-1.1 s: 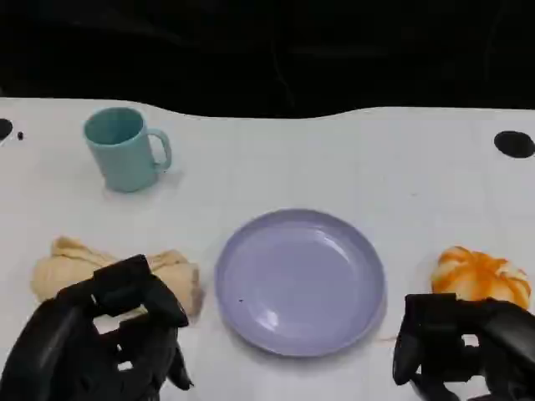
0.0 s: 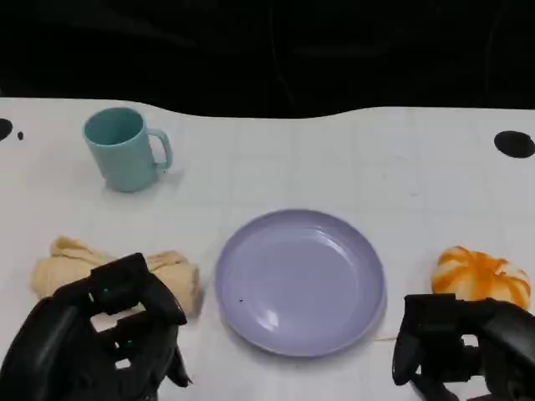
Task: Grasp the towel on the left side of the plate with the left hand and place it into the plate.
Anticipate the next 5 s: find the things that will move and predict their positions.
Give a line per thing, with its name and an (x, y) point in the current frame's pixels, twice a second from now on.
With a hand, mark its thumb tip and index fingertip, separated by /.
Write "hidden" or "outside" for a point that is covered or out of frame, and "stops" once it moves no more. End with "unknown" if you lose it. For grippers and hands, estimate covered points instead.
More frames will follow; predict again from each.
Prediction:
rolled beige towel: (116, 282) (116, 282) (116, 282) (116, 281) (114, 277) (122, 271) (146, 236) (235, 227) (287, 256) (288, 288) (288, 290)
left black robot hand: (168, 317)/(185, 322) (177, 317)/(186, 251) (146, 325)/(156, 212) (138, 319)/(156, 228) (134, 312)/(155, 253) (137, 301)/(163, 253) (158, 270)/(174, 216) (238, 264)/(267, 202) (292, 289)/(320, 230) (298, 297)/(332, 199) (289, 289)/(314, 174)
right black robot hand: (414, 377)/(399, 383) (408, 381)/(393, 388) (403, 384)/(388, 391) (402, 386)/(387, 392) stops

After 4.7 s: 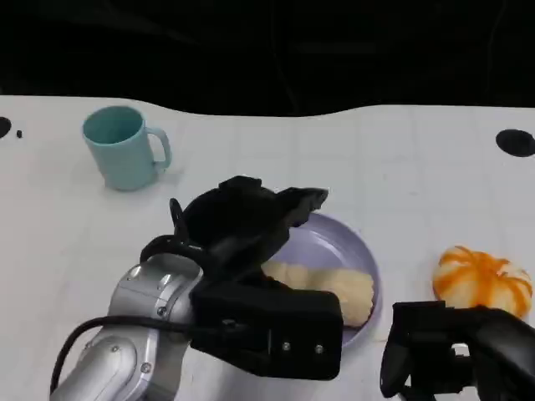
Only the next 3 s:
left black robot hand: (297, 297)/(328, 194) (284, 284)/(304, 160) (252, 275)/(270, 165) (189, 275)/(221, 229) (150, 280)/(188, 270) (140, 283)/(175, 277) (140, 283)/(176, 277)

